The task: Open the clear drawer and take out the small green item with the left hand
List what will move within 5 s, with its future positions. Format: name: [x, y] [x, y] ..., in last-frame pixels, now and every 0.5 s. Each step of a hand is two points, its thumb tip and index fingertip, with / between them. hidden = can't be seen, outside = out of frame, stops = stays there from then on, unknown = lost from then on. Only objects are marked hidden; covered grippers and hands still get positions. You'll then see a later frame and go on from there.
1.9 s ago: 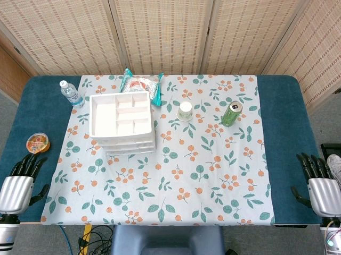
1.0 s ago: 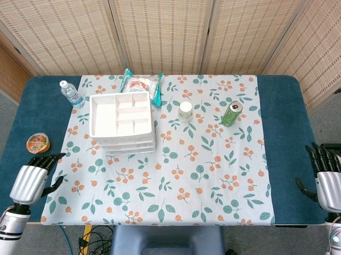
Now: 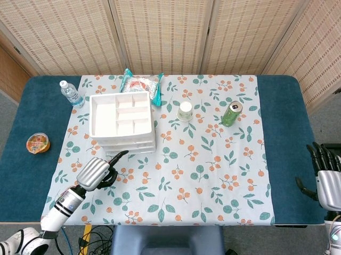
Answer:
white drawer organizer: [123, 123] [123, 123] [123, 123] [123, 123] [123, 123] [123, 123] [123, 123] [124, 124] [125, 127] [126, 130] [126, 131]
clear plastic drawer: [127, 136] [127, 136] [127, 136] [127, 136] [127, 136] [127, 136] [128, 136] [129, 138] [129, 140] [130, 143] [131, 144]
left robot hand: [115, 172]/[128, 151] [129, 175]/[141, 155] [131, 173]/[139, 154] [129, 169]/[134, 149] [129, 167]/[133, 148] [131, 166]/[135, 147] [133, 165]/[138, 148] [133, 166]/[138, 150] [133, 169]/[138, 154] [133, 173]/[139, 158] [132, 177]/[140, 163]
right robot hand: [297, 178]/[307, 145] [298, 178]/[309, 146] [299, 178]/[311, 146] [300, 178]/[312, 147] [302, 180]/[313, 147] [303, 181]/[315, 148] [304, 181]/[316, 149] stops

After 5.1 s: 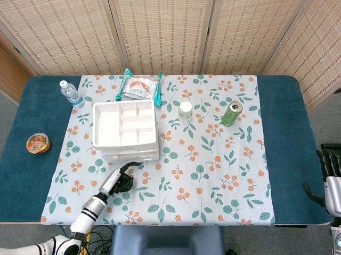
clear plastic drawer: [131, 144] [131, 144] [131, 144] [131, 144] [131, 144] [131, 145] [132, 148] [134, 154] [133, 159] [133, 164] [133, 167]
left robot hand: [132, 177]/[140, 164] [129, 176]/[138, 163] [121, 172]/[131, 157] [120, 169]/[129, 156] [121, 169]/[130, 156] [123, 170]/[132, 158] [125, 171]/[134, 163] [126, 175]/[134, 168] [125, 180]/[133, 173] [125, 184]/[133, 178] [125, 188]/[133, 182]

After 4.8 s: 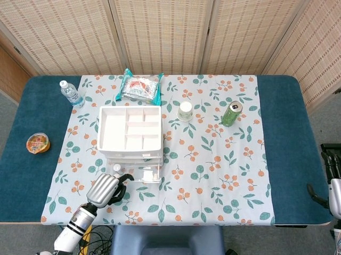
clear plastic drawer: [133, 166] [133, 169] [133, 173] [134, 175] stops
small green item: [147, 157] [147, 160] [147, 163] [148, 165] stops
left robot hand: [125, 186]/[133, 180] [125, 191]/[133, 184] [125, 195]/[134, 188] [126, 198]/[135, 188] [123, 194]/[136, 179] [122, 188]/[140, 174] [125, 183]/[144, 170] [129, 179]/[146, 166] [132, 178]/[148, 164] stops
right robot hand: [309, 185]/[322, 153] [308, 185]/[321, 153] [306, 185]/[320, 154] [307, 185]/[321, 154] [310, 182]/[322, 149] [312, 175]/[326, 142] [313, 173]/[327, 140] [314, 175]/[328, 141] [316, 176]/[331, 143] [318, 178]/[334, 145] [319, 179]/[336, 146]

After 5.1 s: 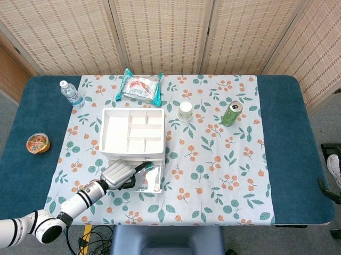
small green item: [149, 166] [147, 167] [146, 166] [147, 166] [146, 166] [146, 167] [145, 169] [145, 170] [145, 170] [142, 171] [137, 174]
left robot hand: [134, 177]/[149, 163] [131, 180]/[147, 167] [129, 181]/[144, 169] [132, 178]/[147, 165] [134, 177]/[149, 163] [135, 178]/[149, 165] [131, 179]/[141, 170] [131, 180]/[142, 170] [135, 180]/[147, 170] [133, 180]/[144, 170] [129, 180]/[140, 170]

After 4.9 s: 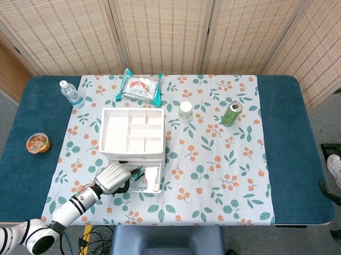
small green item: [137, 174] [139, 174] [139, 173] [139, 173] [140, 172] [141, 172] [140, 172] [140, 172] [141, 173] [132, 171] [115, 171]
left robot hand: [128, 181]/[139, 170] [133, 178]/[143, 169] [134, 177]/[144, 168] [136, 176]/[145, 168] [137, 175]/[146, 170] [137, 175]/[147, 170] [137, 175]/[147, 171] [137, 175]/[147, 172] [138, 176]/[147, 171] [130, 177]/[137, 168] [113, 177]/[119, 166]

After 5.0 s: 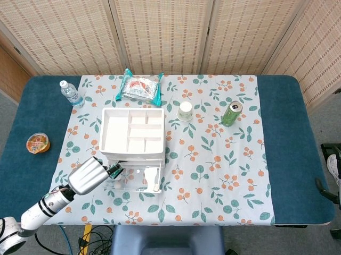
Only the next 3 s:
small green item: [115, 171] [94, 170] [79, 172] [79, 177] [95, 182] [100, 181] [101, 181]
left robot hand: [113, 177]/[119, 166] [89, 175]/[96, 163] [75, 179]/[81, 164] [74, 184]/[80, 168] [89, 189]/[98, 173] [81, 183]/[90, 157] [55, 176]/[56, 147]
right robot hand: [316, 178]/[333, 146] [316, 178]/[333, 146] [317, 176]/[333, 142] [317, 175]/[333, 141] [318, 176]/[335, 143] [319, 177]/[336, 143] [307, 185]/[318, 152]

